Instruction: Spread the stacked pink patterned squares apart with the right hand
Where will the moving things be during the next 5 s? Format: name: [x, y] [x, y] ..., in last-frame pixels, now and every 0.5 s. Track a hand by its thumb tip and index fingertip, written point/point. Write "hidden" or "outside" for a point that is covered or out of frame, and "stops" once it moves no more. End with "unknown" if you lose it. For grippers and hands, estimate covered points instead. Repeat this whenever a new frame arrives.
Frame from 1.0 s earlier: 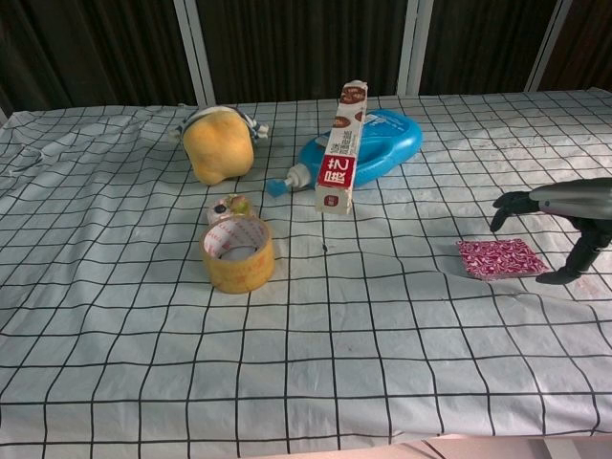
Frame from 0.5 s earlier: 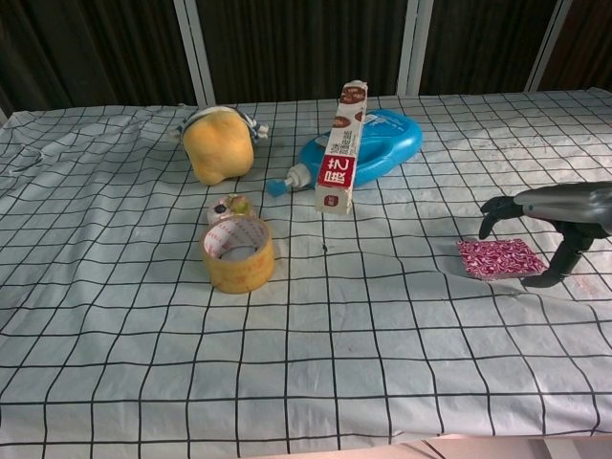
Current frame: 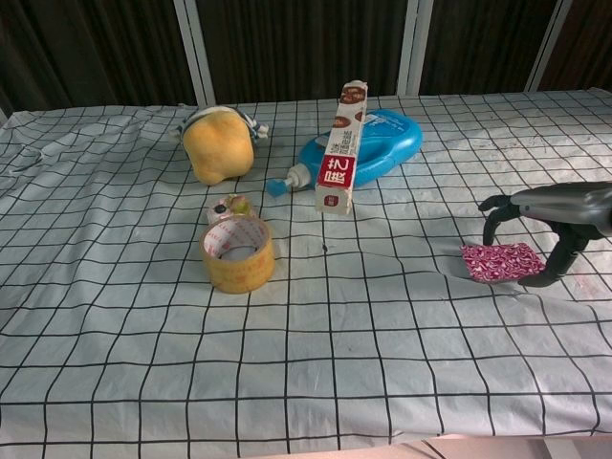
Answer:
pink patterned square: [503, 261] [503, 260] [497, 276] [485, 324] [480, 338] stops
pink patterned square: [504, 263] [505, 264] [506, 263] [508, 263] [508, 263] [508, 263] [509, 266] [508, 262] [551, 292] [573, 312] [574, 316]
right robot hand: [520, 282]/[487, 245] [518, 278]/[489, 242] [516, 294]/[482, 255] [512, 346]/[462, 301] [525, 318]/[462, 245] [536, 289]/[488, 233] [527, 288]/[493, 250] [525, 282]/[496, 245] [578, 315]/[534, 270] [606, 330]/[546, 270] [610, 323]/[533, 244]

